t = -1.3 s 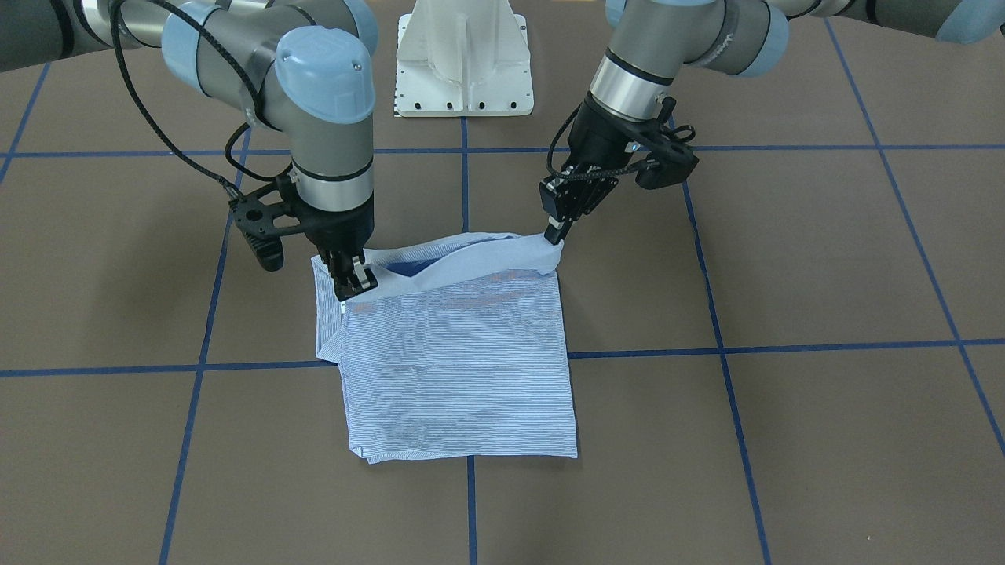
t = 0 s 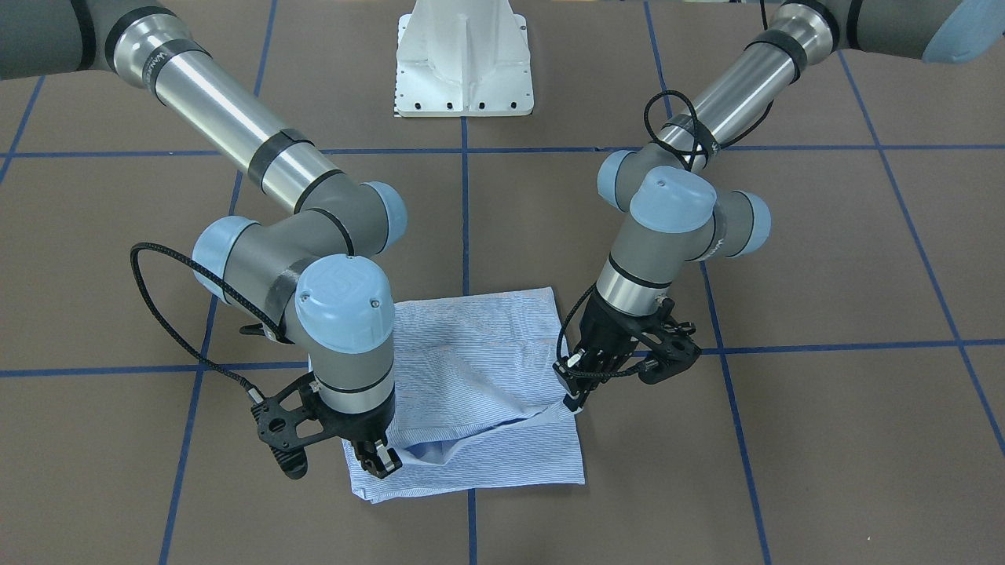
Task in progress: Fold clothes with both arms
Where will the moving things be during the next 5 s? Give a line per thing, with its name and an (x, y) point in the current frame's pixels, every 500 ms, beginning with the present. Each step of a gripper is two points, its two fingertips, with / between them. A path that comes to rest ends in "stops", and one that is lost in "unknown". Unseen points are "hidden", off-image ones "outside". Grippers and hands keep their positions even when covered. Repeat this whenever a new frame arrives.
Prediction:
robot's left gripper: (571, 406)/(569, 406) (599, 413)/(572, 423) (631, 403)/(601, 408) (726, 360)/(693, 350) (867, 326)/(813, 306) outside/(931, 257) outside outside outside stops
robot's right gripper: (368, 463)/(366, 459) (359, 503)/(348, 485) (293, 545)/(248, 490) (130, 508)/(70, 469) outside outside outside outside outside outside outside

